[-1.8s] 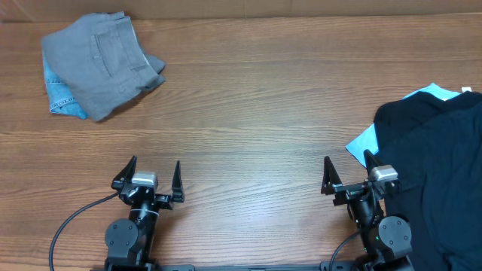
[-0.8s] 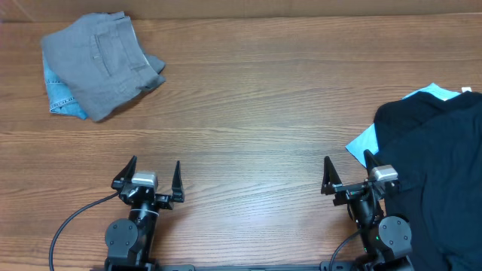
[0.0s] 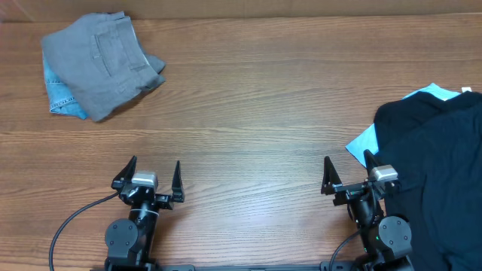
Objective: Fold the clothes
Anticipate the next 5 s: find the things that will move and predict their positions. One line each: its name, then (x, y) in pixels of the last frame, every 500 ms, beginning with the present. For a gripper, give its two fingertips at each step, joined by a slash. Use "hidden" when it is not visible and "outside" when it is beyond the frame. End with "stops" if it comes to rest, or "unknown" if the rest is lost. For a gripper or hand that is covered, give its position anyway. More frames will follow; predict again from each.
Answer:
black t-shirt: (435, 173) (435, 173) (435, 173) (435, 173) (435, 173) (435, 173) (435, 173) (434, 173) (430, 168) (428, 159) (426, 150)
robot's left gripper: (137, 157)/(177, 162) (137, 157)/(178, 162) (137, 157)/(178, 162) (137, 157)/(177, 162) (137, 157)/(178, 162) (145, 156)/(184, 163) (135, 146)/(178, 150) (145, 122)/(187, 126) (156, 133)/(195, 141) stops
robot's right gripper: (327, 158)/(365, 152) (327, 158)/(365, 152) (327, 158)/(365, 152) (327, 158)/(365, 152) (327, 158)/(365, 152) (321, 162)/(356, 153) (320, 137)/(358, 137) (322, 97)/(358, 109) (370, 108)/(390, 123) (379, 117)/(382, 119) (419, 80)/(419, 80)

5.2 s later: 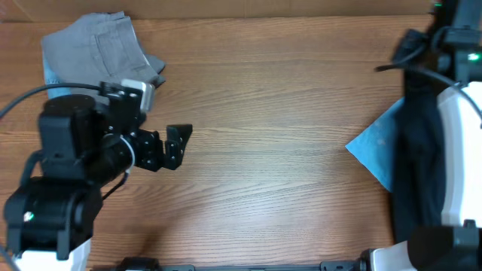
black t-shirt: (425, 147) (409, 158) (403, 162) (409, 163) (422, 166) (420, 166) (420, 166) (420, 166) (422, 162) (427, 152) (404, 139)
dark navy garment: (438, 184) (434, 183) (432, 182) (432, 182) (429, 179) stops
light blue garment: (414, 139) (414, 139) hidden (428, 135) (441, 134) stops
robot's left gripper: (148, 119)/(190, 128) (134, 121)/(181, 130) (134, 120)/(180, 128) (138, 122)/(183, 127) (138, 123)/(183, 126) (136, 120)/(181, 123) (133, 118)/(178, 120) (133, 118)/(178, 120) (132, 118)/(178, 121) (132, 119)/(178, 121) (129, 112)/(176, 114)
robot's right gripper: (406, 53)/(409, 54) (386, 66)/(419, 79) (402, 104)/(415, 116) (402, 125)/(402, 125) (441, 123)/(445, 130) (384, 95)/(398, 106) (355, 124)/(373, 131) (358, 131)/(376, 138) (369, 136)/(369, 136) (415, 93)/(415, 93) (402, 25)/(402, 25)

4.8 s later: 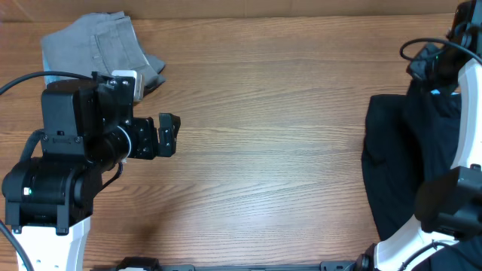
black t-shirt: (429, 147) (365, 128) (301, 109) (301, 109) (301, 109) (301, 109) (301, 109) (301, 109) (301, 109) (273, 115) (229, 125)
dark navy garment: (429, 179) (427, 178) (426, 177) (426, 177) (426, 177) (426, 177) (426, 177) (426, 177) (426, 177) (420, 174) (414, 171)
robot's left gripper: (132, 119)/(178, 121) (90, 87)/(149, 91) (73, 89)/(136, 90) (181, 81)/(220, 85) (212, 133)/(240, 131) (218, 135)/(218, 135) (179, 114)/(209, 101) (224, 129)/(250, 125) (224, 140)/(239, 137) (196, 138)/(196, 138) (119, 132)/(133, 127)
robot's right gripper: (417, 77)/(417, 77) (266, 33)/(277, 31) (241, 62)/(272, 56) (360, 36)/(395, 44) (354, 53)/(390, 61) (360, 51)/(397, 60) (363, 50)/(401, 59) (362, 50)/(402, 59) (362, 50)/(402, 59) (363, 49)/(403, 59) (343, 64)/(379, 73)

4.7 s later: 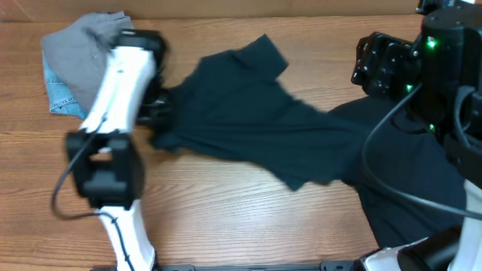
black t-shirt: (255, 119) (212, 129) (212, 129) (212, 129) (212, 129) (212, 129) (212, 129) (264, 111) (296, 102) stops
dark navy garment: (416, 172) (413, 170) (413, 170) (420, 171) (429, 177) (435, 180) stops
robot's left gripper: (151, 130)/(152, 129) (114, 133)/(136, 125) (136, 125)/(158, 121) (138, 125)/(163, 120) (137, 127)/(164, 121) (135, 126)/(166, 119) (134, 126)/(166, 119) (134, 126)/(167, 119) (141, 115)/(172, 109) (214, 76)/(229, 80) (234, 94)/(234, 94)
robot's right gripper: (359, 50)/(399, 59) (337, 84)/(365, 92) (347, 123)/(353, 125) (347, 148)/(348, 149) (434, 139)/(438, 146) (347, 118)/(365, 130) (322, 132)/(331, 135) (348, 106)/(348, 106) (385, 57)/(418, 73) (351, 75)/(379, 88) (368, 81)/(404, 95)

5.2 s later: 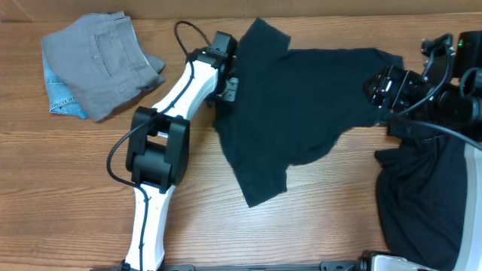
black t-shirt: (293, 103) (263, 104) (233, 104) (235, 105) (241, 111) (250, 116) (252, 117) (252, 117) (251, 118) (250, 120) (250, 127)
robot's left gripper: (217, 97)/(218, 97) (159, 96)/(162, 96) (163, 72)/(181, 70) (154, 90)/(174, 88) (149, 100)/(170, 98) (144, 115)/(165, 112) (164, 173)/(181, 170) (189, 203)/(193, 201) (175, 203)/(176, 203) (168, 198)/(168, 198) (161, 200)/(161, 200)
robot's right gripper: (364, 89)/(399, 104) (349, 106)/(371, 119) (318, 118)/(331, 126) (317, 120)/(318, 121) (351, 138)/(352, 138) (354, 144)/(378, 157) (353, 141)/(379, 155) (352, 136)/(378, 150) (342, 158)/(363, 170) (339, 171)/(352, 181) (357, 188)/(357, 188)

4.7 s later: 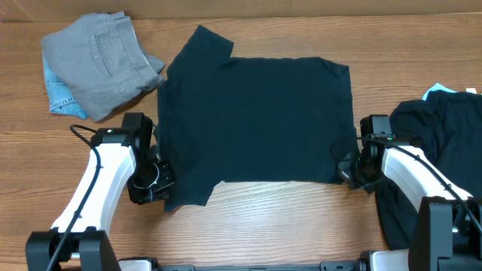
black t-shirt: (249, 120) (250, 131) (251, 129) (251, 124) (251, 123) (251, 123) (251, 123) (235, 132) (223, 139) stops
robot's left gripper: (168, 198)/(168, 198) (151, 198)/(152, 198) (157, 169)/(157, 169) (169, 144)/(169, 144) (158, 137)/(177, 131) (172, 151)/(189, 149) (175, 170)/(189, 170) (165, 175)/(165, 175) (136, 192)/(157, 187) (158, 129)/(182, 126) (169, 114)/(192, 114)
robot's right gripper: (346, 180)/(346, 181) (362, 189)/(362, 190) (354, 162)/(354, 162) (346, 143)/(346, 143) (339, 134)/(355, 151) (339, 147)/(357, 163) (340, 159)/(353, 169) (339, 165)/(352, 175) (330, 144)/(346, 153) (317, 116)/(330, 123) (312, 120)/(316, 123)

